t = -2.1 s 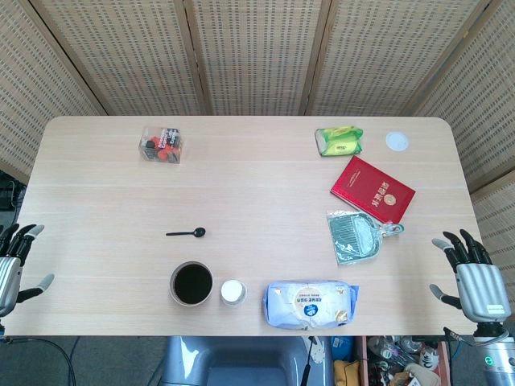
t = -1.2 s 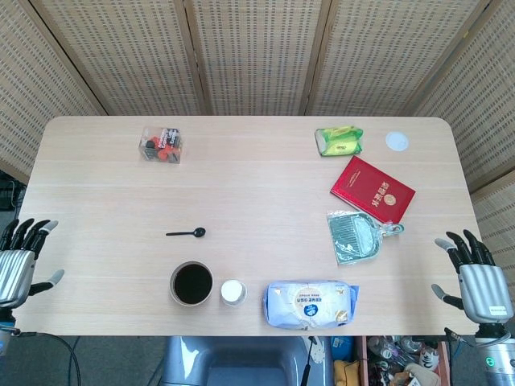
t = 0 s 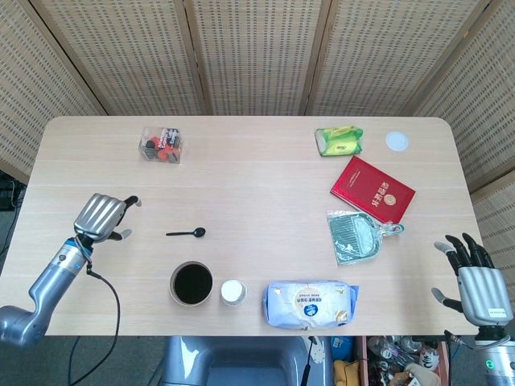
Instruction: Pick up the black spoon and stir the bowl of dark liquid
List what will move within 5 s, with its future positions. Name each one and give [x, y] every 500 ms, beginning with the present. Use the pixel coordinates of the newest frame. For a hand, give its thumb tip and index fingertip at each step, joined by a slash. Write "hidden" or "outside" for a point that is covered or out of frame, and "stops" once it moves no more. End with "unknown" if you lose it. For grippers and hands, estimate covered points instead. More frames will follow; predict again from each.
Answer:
black spoon: [187, 233] [187, 233] [187, 233] [187, 233] [187, 233] [187, 233] [186, 234] [182, 236] [177, 232] [174, 224] [184, 253]
left robot hand: [130, 231]/[140, 204] [151, 232]/[156, 216] [164, 234]/[169, 222] [171, 235]/[175, 227] [172, 237]/[176, 229] [173, 236]/[176, 230] [174, 236]/[176, 231] [169, 235]/[172, 230] [164, 229]/[166, 224] [159, 220]/[162, 215] [175, 242]/[182, 235]
right robot hand: [433, 289]/[435, 244] [431, 289]/[434, 244] [435, 293]/[437, 247] [440, 295]/[443, 249] [444, 297]/[448, 251] [448, 300]/[453, 254] [450, 301]/[455, 255] [449, 301]/[454, 255] [448, 301]/[452, 255] [445, 301]/[449, 254] [443, 302]/[448, 257]

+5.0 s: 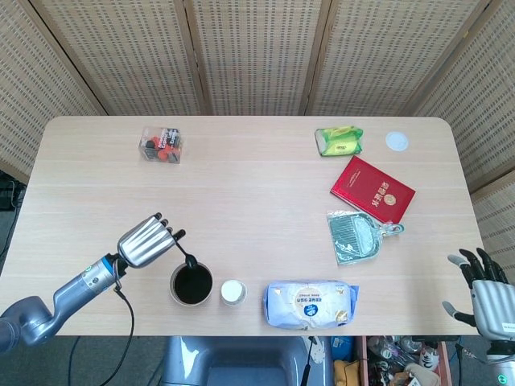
black spoon: [184, 253] [184, 269] [187, 276] [196, 279] [199, 277] [196, 276] hidden [195, 279] stops
left robot hand: [175, 242]/[182, 235] [182, 257]/[188, 252] [187, 266]/[194, 262] [199, 271]/[205, 267] [203, 269]/[209, 266] [202, 272]/[208, 269] [205, 275]/[212, 272] [199, 271]/[206, 267] [197, 271]/[203, 268] [201, 267]/[207, 263] [194, 267]/[201, 263]
right robot hand: [443, 302]/[448, 257] [446, 306]/[451, 260] [451, 308]/[457, 262] [454, 311]/[462, 265] [456, 313]/[465, 267] [456, 313]/[465, 268] [458, 315]/[466, 269] stops

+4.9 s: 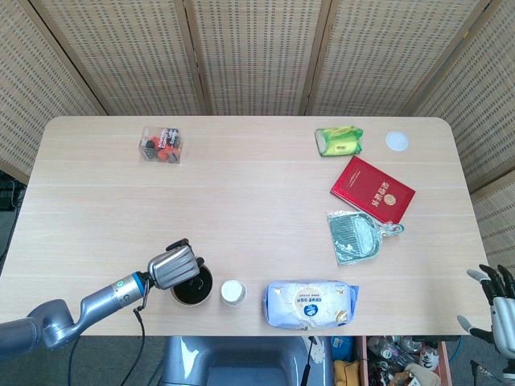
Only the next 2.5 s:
left robot hand: [195, 266]/[201, 262] [193, 270]/[200, 267] [190, 266]/[197, 262] [184, 260]/[191, 253] [121, 246]/[127, 228] [76, 265]/[70, 226]
right robot hand: [459, 317]/[468, 271] [459, 317]/[469, 272] [458, 315]/[467, 270] [456, 313]/[465, 267] [443, 305]/[448, 259] [431, 301]/[433, 255]

